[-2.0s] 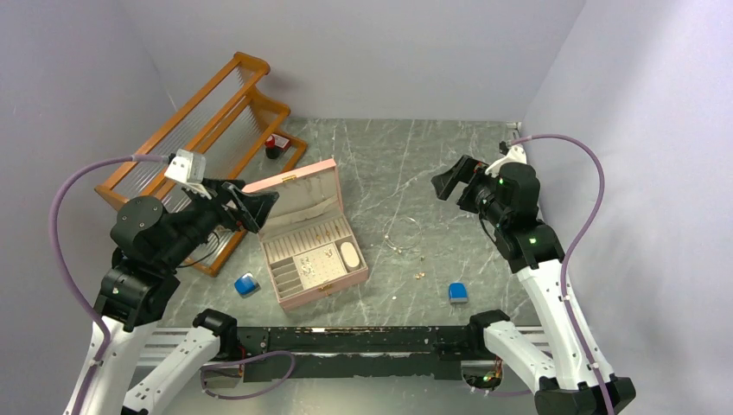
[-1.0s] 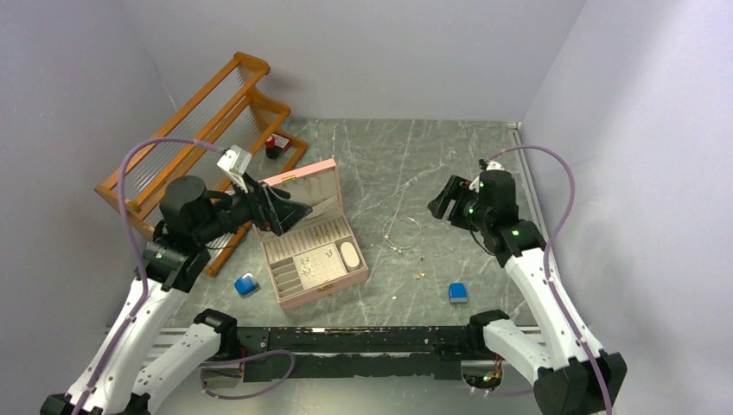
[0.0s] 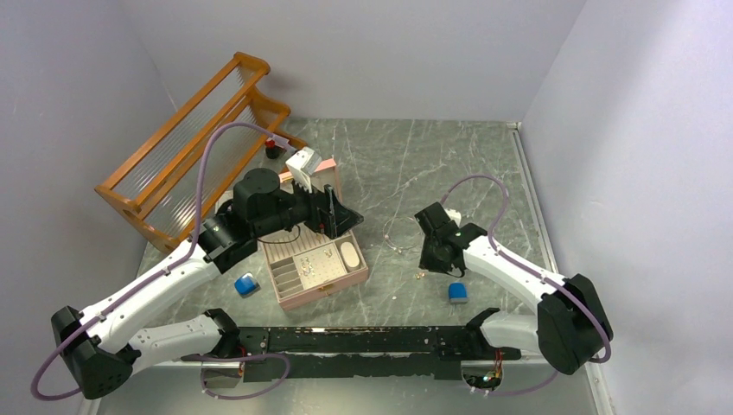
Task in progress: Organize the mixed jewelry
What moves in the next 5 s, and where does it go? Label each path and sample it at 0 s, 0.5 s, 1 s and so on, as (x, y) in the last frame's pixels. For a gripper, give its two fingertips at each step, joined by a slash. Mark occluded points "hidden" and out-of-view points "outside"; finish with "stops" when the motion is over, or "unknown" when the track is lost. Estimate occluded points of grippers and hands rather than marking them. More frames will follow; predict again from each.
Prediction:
small gold earring: (421, 274) (421, 274) hidden hidden hidden (384, 201) (384, 202) (383, 203) stops
robot's left gripper: (340, 204)/(362, 218) (341, 204)/(362, 218) (341, 204)/(363, 218) (343, 209)/(366, 218) (348, 211)/(370, 211) (366, 209)/(383, 197) (380, 208)/(386, 201) stops
robot's right gripper: (423, 267)/(429, 268) (423, 269)/(428, 270) (426, 272)/(427, 273) (419, 245)/(419, 245) (394, 205)/(394, 205) (387, 201)/(387, 201) (387, 201)/(387, 201) (386, 202)/(386, 202) stops

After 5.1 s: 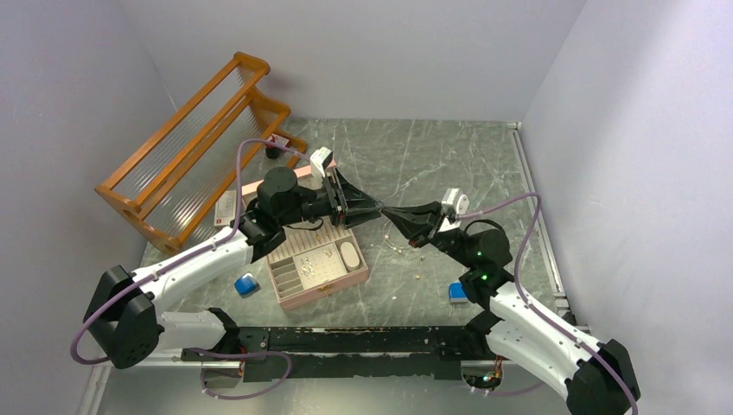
small gold earring: (380, 209) (379, 212) (379, 212) (379, 212) (379, 212) (378, 213) (378, 214) (379, 213) (376, 211) (365, 203) hidden
robot's left gripper: (379, 213)/(382, 205) (379, 213)/(382, 206) (380, 213)/(381, 210) (379, 216)/(382, 209) (373, 222)/(379, 207) (374, 224)/(381, 204) (378, 219)/(380, 210) (379, 217)/(380, 213) (377, 215)/(378, 214) (356, 203)/(357, 203) (321, 244)/(322, 244)
robot's right gripper: (383, 208)/(383, 208) (382, 213)/(382, 213) (382, 212)/(382, 212) (382, 212)/(382, 212) (382, 210)/(382, 210) (381, 213)/(381, 213) (379, 215)/(379, 215) (379, 214)/(379, 214) (379, 221)/(385, 206) (384, 229)/(395, 206) (377, 242)/(384, 239)

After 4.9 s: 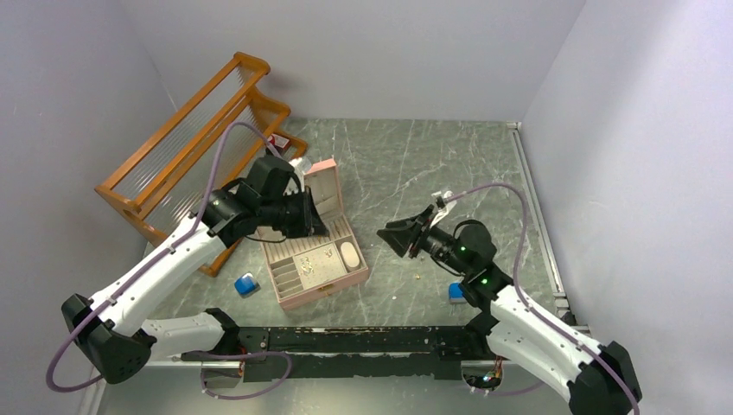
robot's left gripper: (326, 233)/(328, 233) (313, 256)/(315, 256) (311, 256)/(312, 256) (313, 251)/(314, 251) (312, 253)/(314, 253) (312, 255)/(313, 255) (311, 255)/(315, 256) (310, 254)/(318, 255) (304, 229)/(337, 228) (318, 221)/(346, 225) (335, 222)/(358, 229)
robot's right gripper: (378, 231)/(385, 224) (376, 257)/(383, 258) (373, 255)/(380, 256) (372, 256)/(379, 257) (371, 256)/(379, 256) (371, 256)/(379, 257) (371, 256)/(378, 257) (371, 256)/(379, 256) (384, 231)/(397, 234) (414, 261)/(426, 265) (416, 276)/(424, 279)

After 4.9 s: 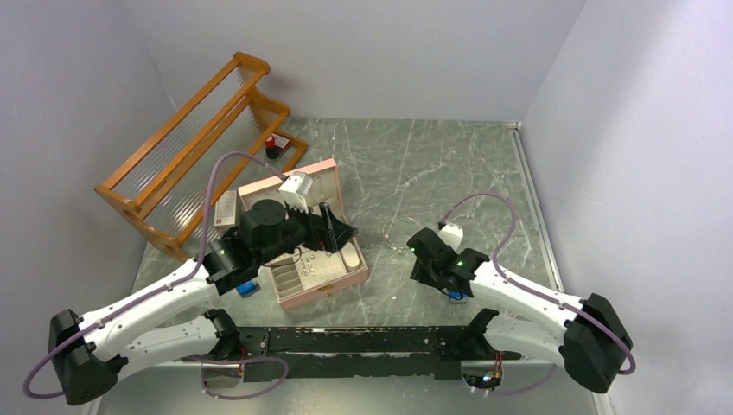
small gold earring: hidden hidden hidden hidden hidden (381, 231) (366, 219) (360, 221) stops
robot's left gripper: (331, 222)/(356, 230) (340, 225)/(361, 232) (340, 226)/(362, 232) (342, 228)/(362, 233) (344, 230)/(363, 235) (340, 207)/(359, 208) (346, 196)/(352, 203) (354, 208)/(352, 218) (358, 217)/(355, 226) (361, 221)/(360, 227) (360, 220)/(361, 221)
robot's right gripper: (415, 273)/(426, 277) (416, 278)/(421, 280) (418, 272)/(421, 274) (418, 274)/(421, 275) (416, 269)/(416, 269) (378, 225)/(378, 225) (365, 215)/(365, 215) (363, 216)/(363, 216) stops

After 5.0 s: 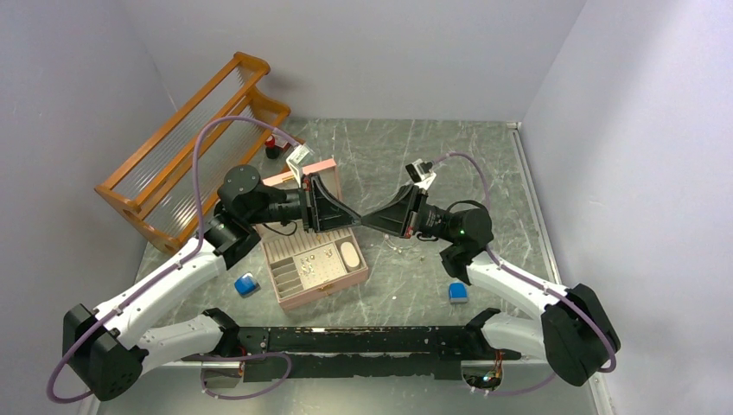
small gold earring: (360, 220) (360, 219) (359, 218) (359, 217) (359, 214) (359, 213) (351, 211) hidden hidden hidden (320, 252)
robot's left gripper: (360, 220)/(361, 221) (360, 217)/(361, 219) (360, 214)/(360, 215) (359, 213)/(361, 218) (359, 214)/(360, 216) (357, 211)/(358, 212) (349, 208)/(350, 208) (326, 219)/(328, 220) (318, 237)/(320, 238) (318, 246)/(320, 247) (317, 251)/(319, 252)
robot's right gripper: (360, 218)/(360, 218) (361, 217)/(361, 217) (361, 216)/(361, 216) (361, 215)/(361, 215) (360, 213)/(360, 213) (360, 212)/(360, 212) (367, 209)/(364, 212) (374, 235)/(381, 240) (374, 266)/(383, 271) stops

